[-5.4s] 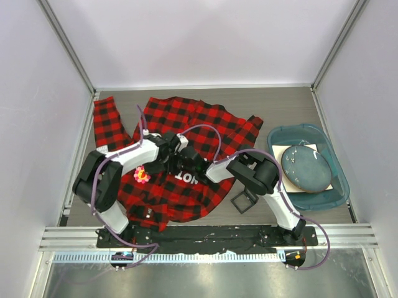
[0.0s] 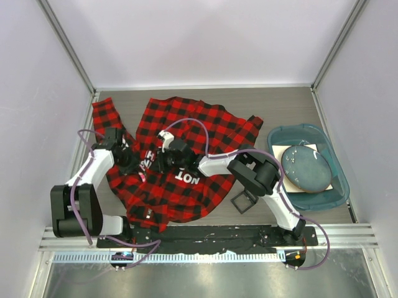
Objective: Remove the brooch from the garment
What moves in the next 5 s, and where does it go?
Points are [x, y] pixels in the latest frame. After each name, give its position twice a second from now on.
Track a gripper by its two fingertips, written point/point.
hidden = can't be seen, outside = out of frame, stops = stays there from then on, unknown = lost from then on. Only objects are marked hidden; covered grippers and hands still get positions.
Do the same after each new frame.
robot's left gripper: [142, 171]/[142, 171] [141, 171]/[141, 171] [141, 171]/[141, 171] [140, 168]/[140, 168] [141, 167]/[141, 167] [141, 168]/[141, 168] [137, 171]/[143, 166] [132, 167]/[146, 159] [138, 170]/[141, 168] [138, 168]/[138, 168] [138, 165]/[138, 165]
robot's right gripper: [150, 169]/[152, 168] [148, 169]/[150, 168] [147, 164]/[149, 162] [148, 167]/[151, 165] [148, 169]/[151, 168] [146, 171]/[148, 171] [148, 174]/[148, 173] [148, 174]/[148, 174] [148, 174]/[148, 174] [145, 168]/[147, 167] [145, 162]/[149, 160]

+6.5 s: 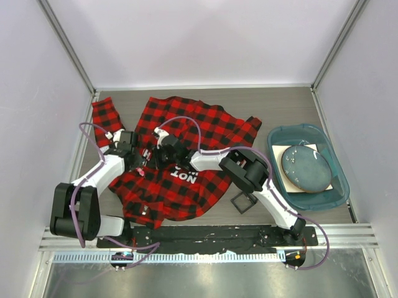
robot's right gripper: [148, 167]/[148, 167] [149, 169]/[150, 169] [152, 165]/[153, 165] [144, 155]/[147, 154] [142, 155]/[145, 154] [145, 158]/[146, 158] [147, 158]/[149, 157] [142, 156]/[144, 155] [141, 157]/[143, 156] [141, 157]/[144, 156] [147, 160]/[150, 159]

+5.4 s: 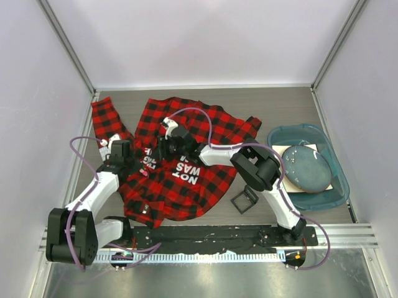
robot's left gripper: [140, 164]/[140, 164] [133, 173]/[141, 166] [126, 162]/[134, 154] [132, 166]/[138, 161] [140, 161]/[146, 156] [139, 167]/[144, 163] [137, 169]/[143, 165] [135, 168]/[140, 164] [131, 168]/[134, 164] [134, 172]/[134, 171] [135, 173]/[135, 172]
robot's right gripper: [151, 157]/[156, 155] [146, 162]/[150, 160] [142, 169]/[143, 168] [143, 169]/[144, 168] [144, 167]/[146, 166] [160, 159]/[162, 159] [152, 162]/[154, 161] [151, 165]/[153, 164] [144, 169]/[149, 170] [144, 171]/[148, 174] [146, 174]/[150, 177]

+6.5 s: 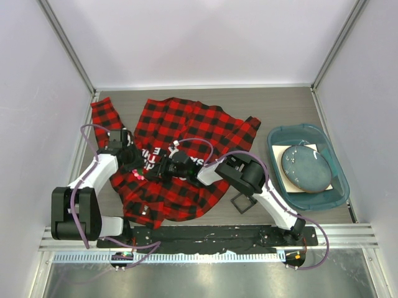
robot's right gripper: [146, 176]/[148, 177] [145, 176]/[147, 177] [145, 176]/[147, 177] [145, 176]/[147, 177] [145, 176]/[146, 177] [145, 176]/[146, 177] [145, 176]/[146, 177] [149, 168]/[154, 168] [147, 155]/[151, 154] [142, 160]/[147, 160] [145, 163]/[148, 163]

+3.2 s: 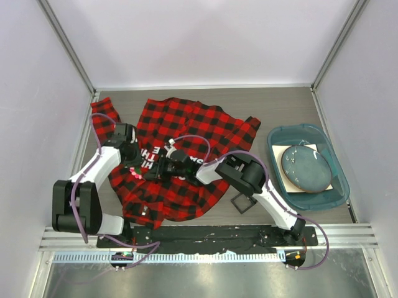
robot's left gripper: [140, 165]/[140, 165] [142, 164]/[142, 164] [145, 164]/[145, 164] [145, 164]/[145, 164] [146, 164]/[146, 164] [143, 165]/[147, 164] [140, 165]/[142, 164] [141, 168]/[144, 167] [143, 169]/[144, 168] [137, 167]/[142, 165] [125, 166]/[134, 160]
robot's right gripper: [145, 176]/[147, 177] [150, 157]/[157, 156] [146, 159]/[150, 159] [142, 161]/[146, 160] [149, 165]/[151, 165] [150, 161]/[153, 160] [149, 162]/[152, 162] [148, 164]/[150, 164] [148, 165]/[150, 164] [150, 168]/[152, 168] [142, 173]/[148, 171]

